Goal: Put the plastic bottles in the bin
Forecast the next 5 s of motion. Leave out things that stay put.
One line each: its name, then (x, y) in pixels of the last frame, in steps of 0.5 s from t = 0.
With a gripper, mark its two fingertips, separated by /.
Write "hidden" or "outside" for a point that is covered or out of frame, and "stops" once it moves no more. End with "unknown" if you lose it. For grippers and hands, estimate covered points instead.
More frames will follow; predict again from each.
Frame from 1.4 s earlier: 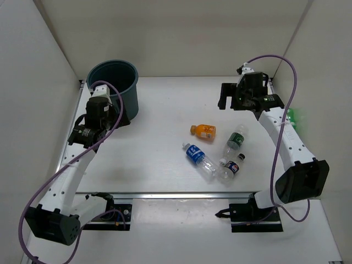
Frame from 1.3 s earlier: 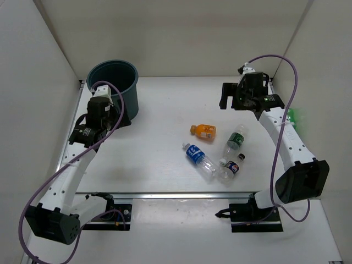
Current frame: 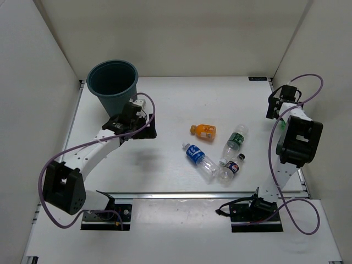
green plastic bottle: (291, 119) hidden hidden hidden (161, 53) (125, 62) (117, 84) hidden hidden hidden hidden
robot's left gripper: (138, 135)/(155, 134) (141, 135)/(158, 135) (141, 133)/(158, 133) (122, 129)/(140, 126) (81, 131)/(101, 121) (81, 135)/(100, 125) (85, 135)/(105, 126) (118, 134)/(137, 133) (165, 144)/(182, 146) (184, 154)/(201, 153) (192, 156)/(205, 155)
robot's right gripper: (275, 118)/(294, 122) (280, 118)/(297, 122) (284, 115)/(295, 117) (248, 85)/(260, 84) (161, 55)/(171, 51) (121, 63)/(129, 57) (112, 72)/(125, 60) (138, 69)/(155, 60) (232, 107)/(253, 112) (253, 128)/(273, 139) (250, 136)/(270, 146)

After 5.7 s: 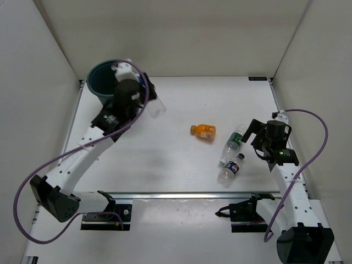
clear bottle with blue label: (149, 96) (103, 59) (117, 83) hidden (112, 88) stops
clear bottle with green label: (234, 144) (234, 144) (234, 144) (234, 145) (234, 135) (213, 92) (155, 47) (126, 61) (121, 79) hidden hidden
robot's left gripper: (139, 90)/(154, 86) (98, 61)/(111, 55) (92, 47)/(111, 38) (129, 78)/(149, 78) (114, 123)/(133, 119) (108, 145)/(126, 138) (111, 156)/(129, 148) (114, 157)/(131, 150) (116, 156)/(133, 149) (132, 131)/(150, 131) (175, 116)/(188, 126)
robot's right gripper: (244, 135)/(264, 144) (237, 136)/(257, 144) (235, 137)/(254, 145) (231, 133)/(250, 140) (236, 134)/(245, 138) (220, 85)/(232, 86) (144, 32)/(155, 27) (123, 52)/(132, 45) (115, 62)/(131, 47) (142, 59)/(161, 49) (234, 111)/(254, 117)

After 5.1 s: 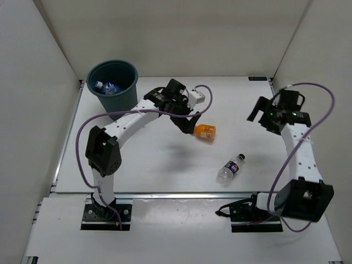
small orange bottle: (204, 131) (203, 133) (201, 135) (194, 127) (149, 77) (123, 69) (124, 81) stops
clear Pepsi bottle with black cap: (230, 169) (230, 169) (230, 169) (230, 169) (230, 169) (230, 169) (230, 169) (227, 161) (200, 119) (153, 70) (129, 62)
robot's left gripper: (182, 120)/(192, 132) (206, 119)/(210, 131) (202, 130)/(206, 142) (198, 134)/(202, 144) (146, 65)/(161, 68) (108, 66)/(124, 63) (97, 67)/(116, 62) (103, 108)/(123, 103) (93, 139)/(113, 133) (94, 147)/(114, 141) (91, 148)/(111, 143)
robot's right gripper: (247, 118)/(266, 128) (252, 128)/(272, 138) (252, 131)/(270, 141) (253, 131)/(272, 141) (253, 134)/(271, 144) (240, 154)/(259, 165) (226, 162)/(243, 174) (224, 163)/(238, 171) (192, 120)/(202, 122) (141, 65)/(150, 62) (121, 64)/(129, 59)

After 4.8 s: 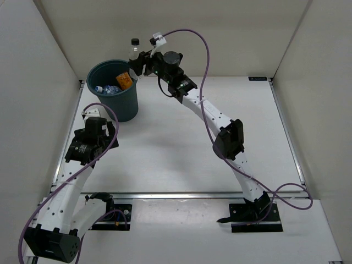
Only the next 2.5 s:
clear Pepsi bottle with black cap: (135, 59) (123, 66) (125, 79) (127, 77) (124, 80) (123, 82)
robot's left gripper: (91, 146)/(111, 141) (90, 148)/(110, 143) (92, 148)/(112, 143) (91, 148)/(111, 143) (94, 145)/(114, 140) (104, 137)/(124, 133)
robot's right gripper: (129, 63)/(138, 59) (116, 68)/(125, 63) (120, 70)/(135, 63) (120, 70)/(126, 66) (122, 70)/(136, 63) (211, 89)/(233, 92)

